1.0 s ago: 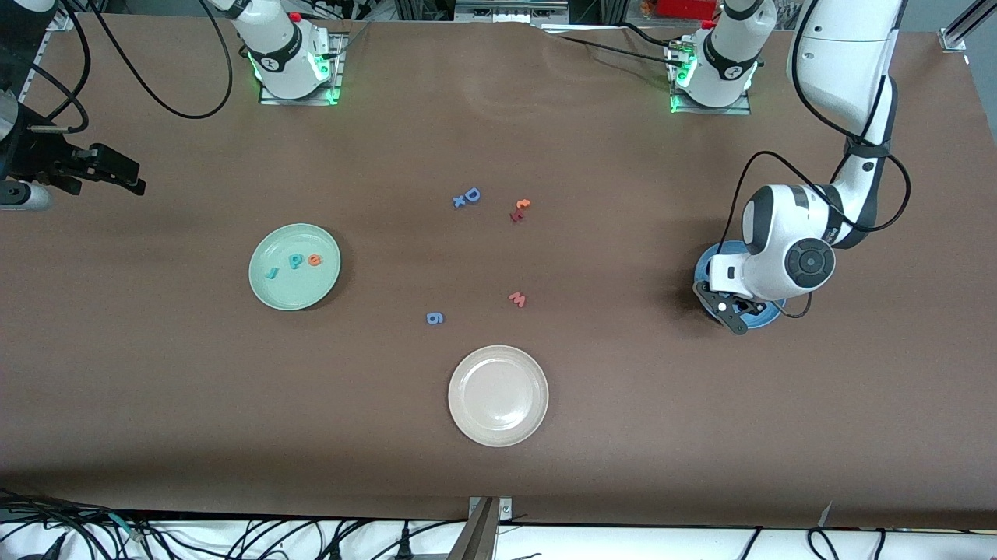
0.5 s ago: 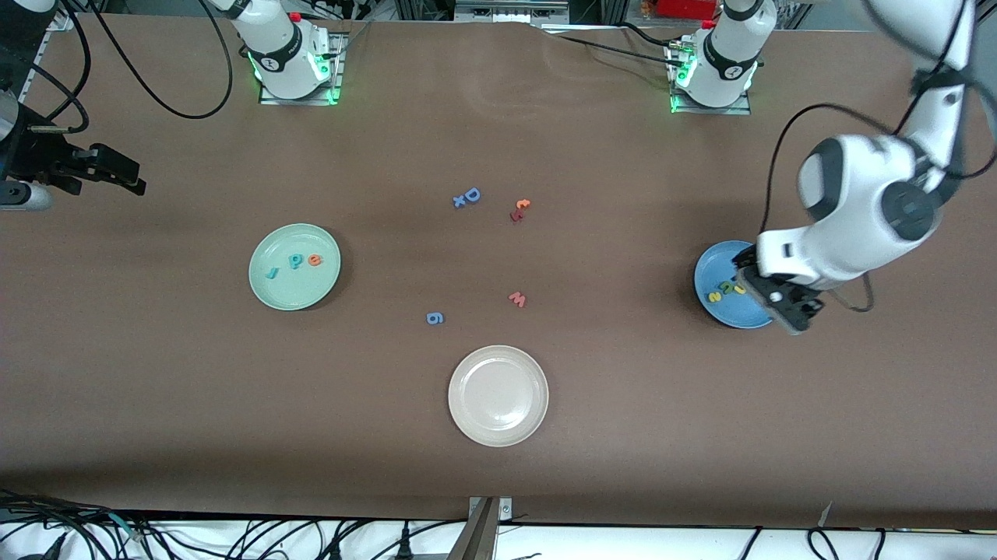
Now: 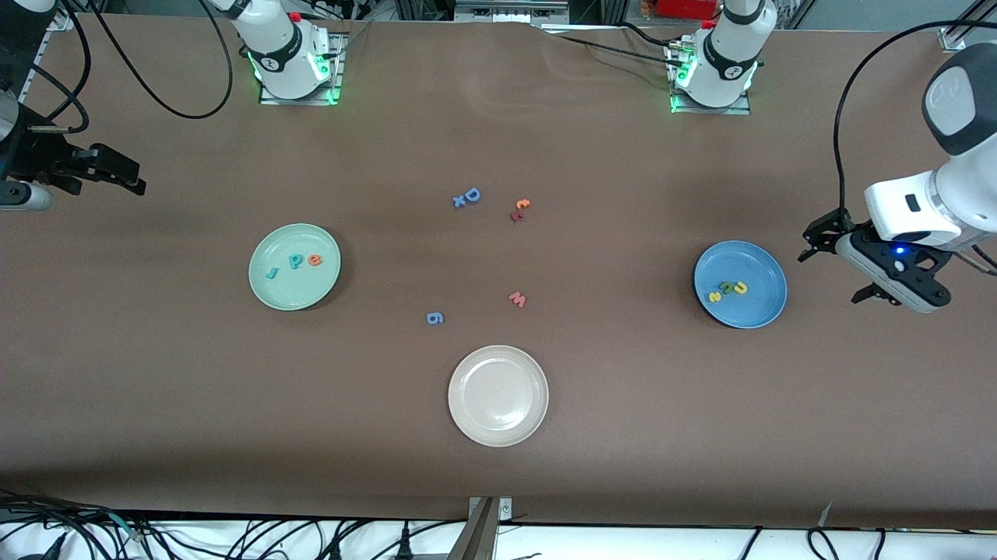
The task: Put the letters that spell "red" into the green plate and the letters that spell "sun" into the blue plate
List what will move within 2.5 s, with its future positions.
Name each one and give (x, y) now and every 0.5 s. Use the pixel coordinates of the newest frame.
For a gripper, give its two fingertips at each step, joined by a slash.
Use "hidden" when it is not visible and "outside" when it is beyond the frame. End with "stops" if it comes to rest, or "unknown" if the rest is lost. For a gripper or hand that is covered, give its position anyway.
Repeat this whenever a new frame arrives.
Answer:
robot's left gripper: (803, 259)/(852, 297) (776, 251)/(832, 272) (802, 265)/(864, 283) (836, 232)/(894, 245) (822, 200)/(881, 214) (815, 197)/(874, 211)

